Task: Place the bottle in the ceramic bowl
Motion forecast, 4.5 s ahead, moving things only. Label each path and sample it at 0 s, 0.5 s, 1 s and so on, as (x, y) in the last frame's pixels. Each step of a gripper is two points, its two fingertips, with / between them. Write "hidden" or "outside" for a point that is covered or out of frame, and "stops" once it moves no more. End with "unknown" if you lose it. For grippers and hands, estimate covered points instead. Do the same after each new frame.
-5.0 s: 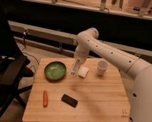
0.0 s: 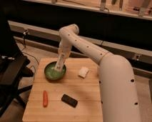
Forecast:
clear plastic bottle with white label: (60, 62) (60, 62) (60, 62) (59, 62) (59, 62) (59, 62) (59, 62) (59, 62) (57, 63) (56, 65)
robot's right gripper: (64, 57)/(64, 56) (64, 57)/(63, 56) (64, 57)/(63, 56) (63, 57)/(63, 56) (63, 57)/(63, 56) (63, 57)/(62, 56) (63, 57)/(62, 56) (63, 57)/(62, 56) (64, 59)/(57, 56) (66, 61)/(52, 55)

